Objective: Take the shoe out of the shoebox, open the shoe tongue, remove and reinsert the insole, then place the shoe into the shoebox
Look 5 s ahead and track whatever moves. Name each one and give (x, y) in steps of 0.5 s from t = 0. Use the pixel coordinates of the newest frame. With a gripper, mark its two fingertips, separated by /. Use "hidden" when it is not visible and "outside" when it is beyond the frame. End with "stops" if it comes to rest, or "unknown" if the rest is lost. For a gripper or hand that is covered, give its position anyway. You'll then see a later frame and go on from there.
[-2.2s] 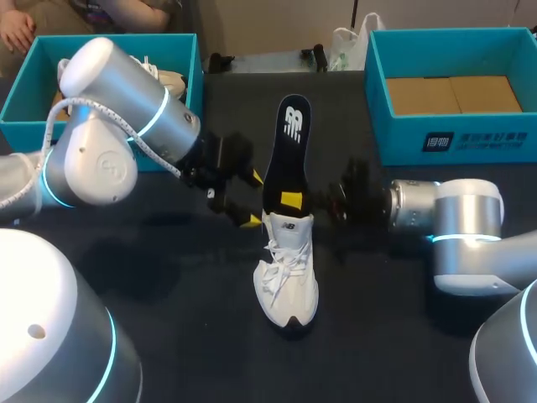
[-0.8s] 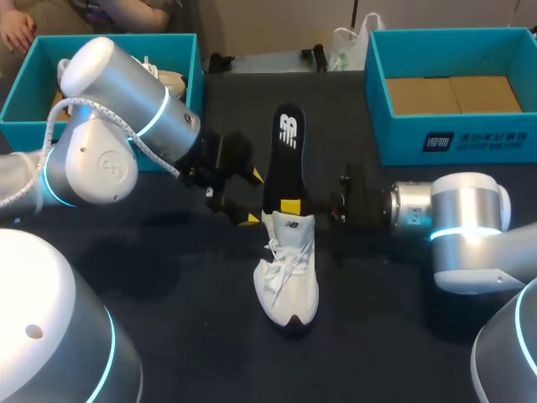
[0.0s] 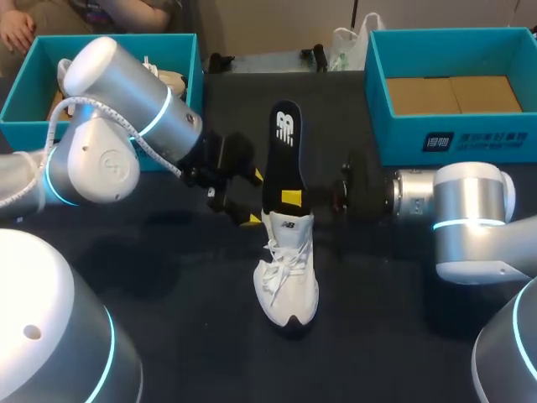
black insole: (285, 175) (285, 175) (285, 184) (285, 191) (286, 195) (287, 200) (286, 212) (287, 217) (287, 218) (287, 225) (286, 232)
robot's right gripper: (281, 197)/(282, 193) (282, 184)/(282, 182) (284, 192)/(285, 191) (281, 206)/(281, 206) (277, 203)/(279, 199) (282, 196)/(282, 196) (279, 212)/(279, 212) (276, 213)/(277, 212) (280, 202)/(281, 202) (276, 220)/(276, 220) (273, 218)/(274, 217)

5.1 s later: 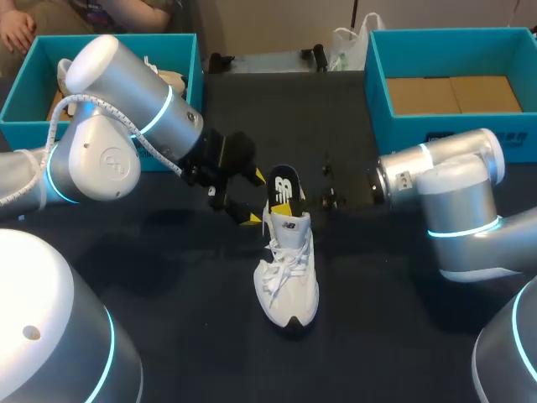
black insole: (286, 233) (287, 237) (288, 241) (289, 244) (289, 243) (288, 245) (288, 250) stops
robot's right gripper: (273, 214)/(275, 212) (281, 206)/(283, 205) (281, 217)/(281, 216) (277, 219)/(279, 219) (280, 207)/(282, 206) (289, 198)/(290, 197) (285, 208)/(285, 208) (282, 201)/(284, 200) (276, 192)/(279, 189) (281, 168)/(284, 165) (301, 166)/(304, 165)

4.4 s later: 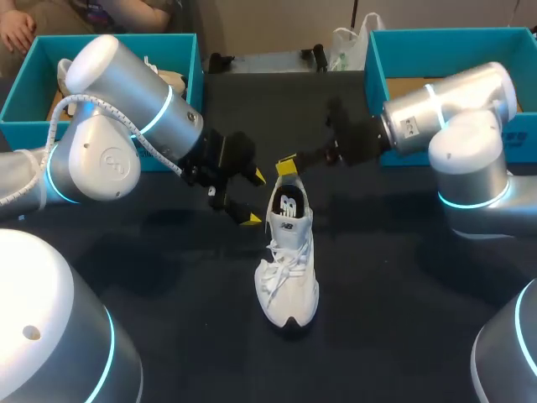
robot's left gripper: (261, 187)/(257, 221) (261, 187)/(257, 221) (258, 182)/(253, 217) (229, 149)/(222, 183) (201, 119)/(193, 153) stops
robot's right gripper: (278, 172)/(281, 169) (297, 163)/(300, 161) (311, 172)/(311, 172) (311, 171)/(311, 171) (316, 169)/(316, 169) (301, 170)/(301, 170) (287, 174)/(287, 174) (278, 178)/(278, 178) (278, 181)/(278, 181) (288, 204)/(288, 204) (292, 221)/(292, 221)

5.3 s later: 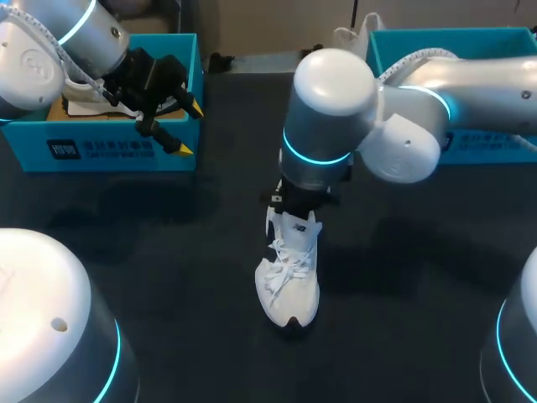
robot's right gripper: (292, 225)/(292, 225) (293, 213)/(293, 213) (292, 213)/(292, 213) (288, 204)/(288, 204) (283, 211)/(283, 211) (284, 209)/(284, 209) (286, 213)/(286, 213) (284, 216)/(284, 216) (290, 225)/(290, 225) (273, 227)/(304, 228) (267, 229)/(311, 230)

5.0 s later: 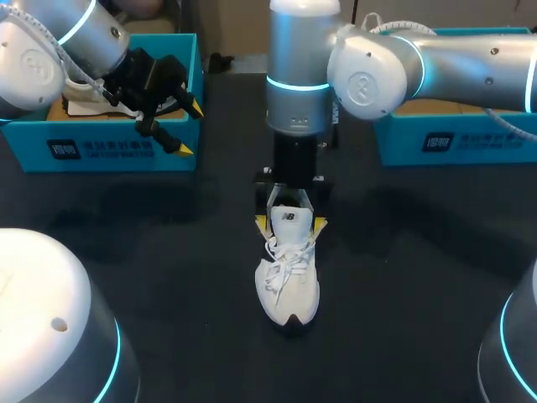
robot's right gripper: (267, 229)/(311, 230) (264, 231)/(309, 234) (260, 239)/(309, 243) (277, 238)/(295, 240) (285, 229)/(297, 230) (287, 218)/(298, 218) (290, 215)/(301, 215) (293, 195)/(311, 188) (290, 190)/(315, 164) (283, 191)/(291, 159) (288, 202)/(288, 172)

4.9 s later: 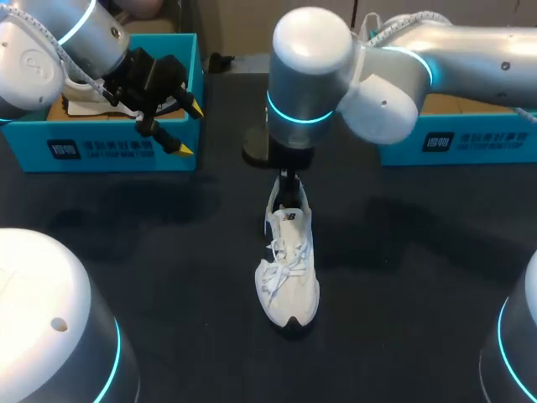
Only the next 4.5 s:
white sneaker: (288, 252) (288, 252) (297, 250) (293, 245) (297, 220) (310, 183) (303, 169) (303, 169) (328, 152) (377, 127)
robot's right gripper: (286, 201)/(286, 170) (291, 199)/(291, 182) (291, 191)/(291, 186) (289, 188)/(289, 184) (287, 161)/(287, 156) (296, 119)/(295, 115) (294, 103)/(294, 98) (295, 103)/(294, 99) (314, 87)/(313, 82) (358, 60)/(357, 55)

